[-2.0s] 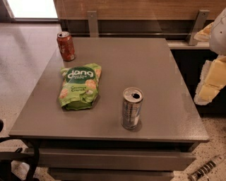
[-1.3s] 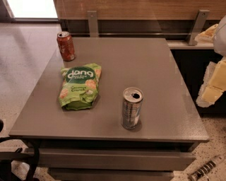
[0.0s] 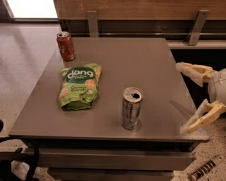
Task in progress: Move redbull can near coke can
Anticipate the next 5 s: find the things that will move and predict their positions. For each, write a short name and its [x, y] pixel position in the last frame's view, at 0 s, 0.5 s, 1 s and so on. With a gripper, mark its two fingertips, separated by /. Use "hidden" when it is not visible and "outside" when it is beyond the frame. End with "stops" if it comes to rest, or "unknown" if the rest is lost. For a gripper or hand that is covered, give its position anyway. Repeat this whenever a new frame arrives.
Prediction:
robot gripper with yellow fingers: [177, 66]/[181, 132] [169, 65]/[171, 131] [165, 66]/[163, 130] [158, 74]/[152, 133] [154, 81]/[144, 136] [148, 83]/[138, 138] [144, 84]/[134, 138] [140, 87]/[130, 133] [134, 97]/[125, 116] [134, 96]/[125, 115] [135, 95]/[125, 113]

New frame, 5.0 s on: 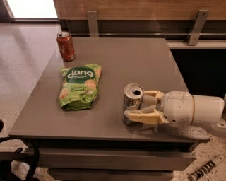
silver Red Bull can: [133, 104] [141, 84] [146, 60] [135, 52] [124, 43] [112, 38] [100, 41] [90, 43] [87, 45] [85, 47] [83, 47]
robot gripper with yellow fingers: [135, 95]/[125, 113] [142, 77]/[133, 92] [146, 55]/[138, 65] [135, 47]/[128, 57] [124, 39]/[117, 48] [113, 34]/[106, 43] [101, 37]/[94, 45] [91, 38]/[84, 46] [88, 40]/[81, 49] [86, 42]/[80, 51] [84, 42]/[78, 51]

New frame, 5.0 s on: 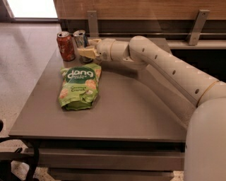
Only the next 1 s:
robot gripper with yellow fingers: [84, 42]/[78, 51] [86, 41]/[76, 53] [94, 36]/[72, 62]

